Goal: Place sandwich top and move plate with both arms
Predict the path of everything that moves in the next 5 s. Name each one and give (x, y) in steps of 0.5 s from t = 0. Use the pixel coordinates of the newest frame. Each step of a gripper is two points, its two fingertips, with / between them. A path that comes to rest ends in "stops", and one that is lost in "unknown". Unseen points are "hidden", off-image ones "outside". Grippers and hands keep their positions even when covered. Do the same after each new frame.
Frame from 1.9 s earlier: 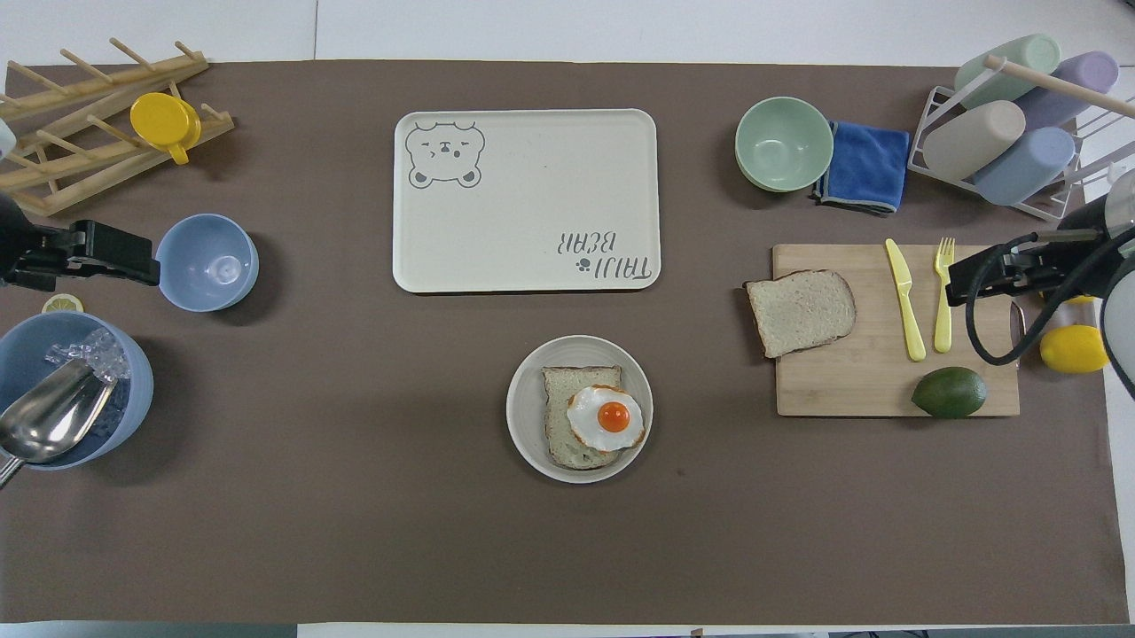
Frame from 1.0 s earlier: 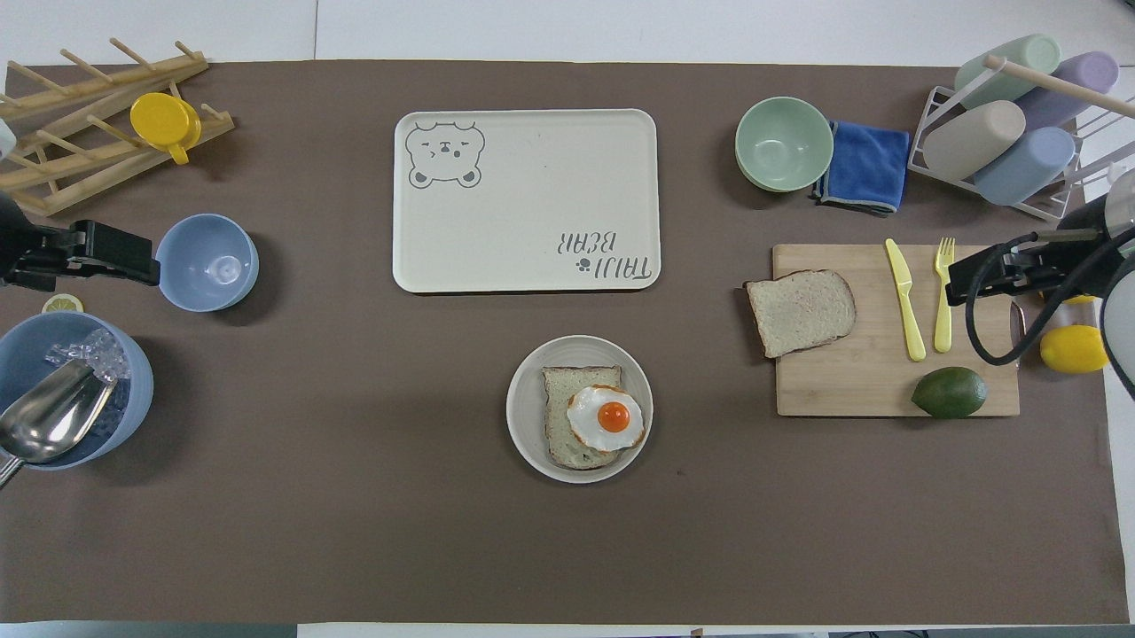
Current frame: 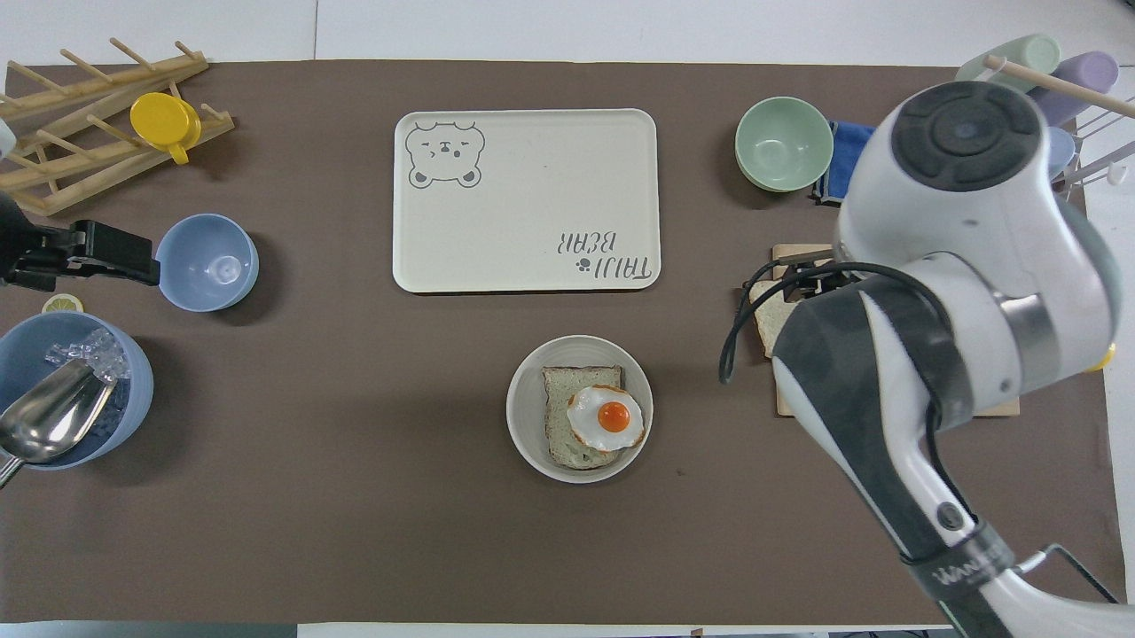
plain bread slice: (802, 312) (802, 312) (802, 312) (802, 312) (802, 312) (805, 310) (810, 307) (785, 310) (713, 323) (641, 353) (609, 387)
robot's right gripper: (896, 288)/(808, 296) (776, 307)/(708, 314) (782, 310)/(719, 321) (794, 323)/(734, 335) (799, 329)/(751, 340) (797, 329)/(755, 339) (784, 326)/(772, 329) (768, 327)/(761, 330) (699, 335)/(694, 337) (604, 376)/(599, 377) (588, 409)/(583, 409)

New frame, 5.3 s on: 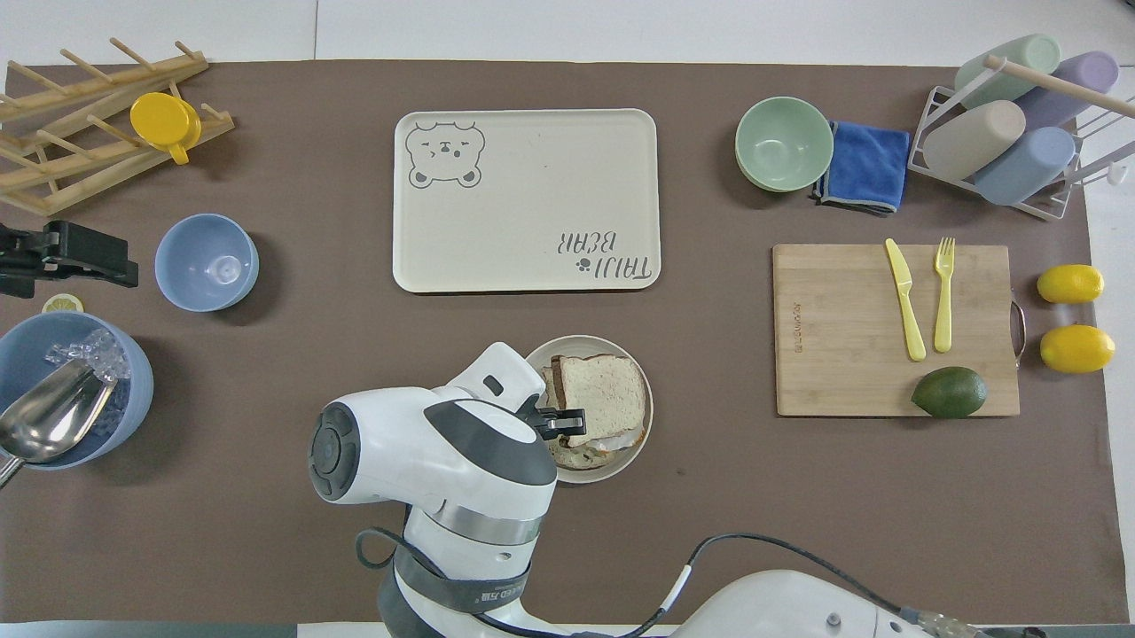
robot's left gripper: (125, 273)/(27, 284) (125, 270)/(27, 282) (127, 269)/(30, 280) (154, 282)/(62, 292) (301, 310)/(220, 320) (395, 342)/(319, 349) (448, 360)/(378, 367) (478, 366)/(411, 371) (510, 383)/(453, 387) (522, 394)/(475, 397) (523, 400)/(497, 401)
robot's right gripper: (573, 419)/(568, 419) (556, 421)/(547, 421) (550, 412)/(509, 411) (621, 376)/(572, 374) (704, 335)/(650, 334) (828, 301)/(764, 302) (952, 277)/(863, 269) (1014, 291)/(922, 273) (1035, 326)/(941, 308) (1045, 325)/(953, 305) (1061, 309)/(968, 292)

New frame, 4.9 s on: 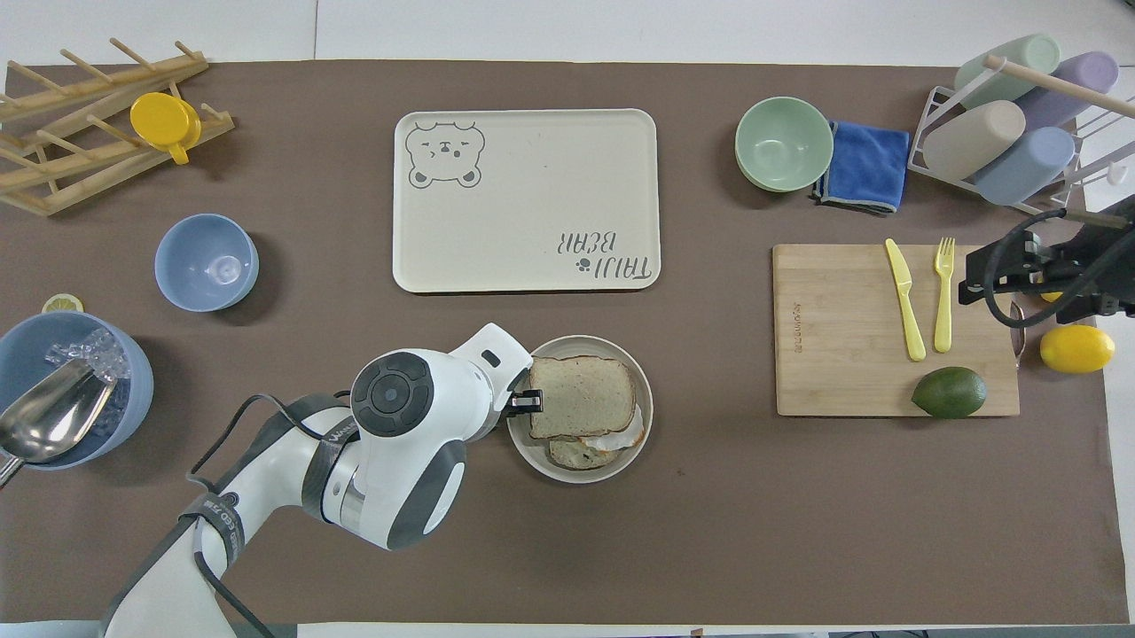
plain bread slice: (582, 397) (580, 392) (578, 380) (569, 344) (549, 263) (520, 170) (510, 165) (511, 177) stops
round white plate: (578, 409) (578, 404) (575, 392) (568, 359) (551, 280) (526, 187) (516, 180) (516, 191) stops
bread slice with fried egg: (589, 416) (589, 413) (586, 401) (578, 368) (561, 289) (535, 198) (525, 190) (525, 200) stops
robot's left gripper: (526, 399)/(492, 402) (515, 399)/(512, 399) (511, 391)/(508, 392) (494, 348)/(490, 348) (470, 257)/(467, 258) (460, 206)/(457, 207) (453, 200)/(450, 201) (458, 200)/(437, 208) (396, 163)/(338, 183) (277, 175)/(200, 190) (146, 257)/(51, 268)
robot's right gripper: (1058, 312)/(965, 294) (1083, 304)/(992, 288) (1078, 303)/(987, 289) (1075, 302)/(983, 290) (1062, 299)/(970, 292) (1054, 291)/(958, 291) (1058, 291)/(961, 290) stops

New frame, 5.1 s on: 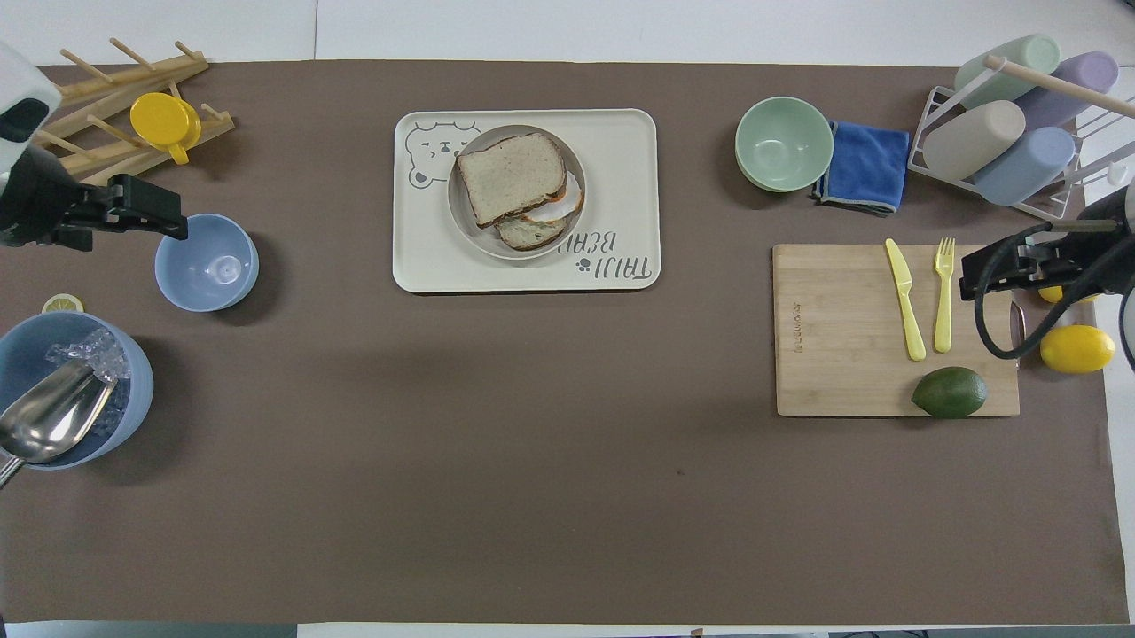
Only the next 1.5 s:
robot's left gripper: (143, 264)/(46, 274) (191, 303)/(94, 305) (158, 289)/(60, 296) (160, 288)/(60, 293)

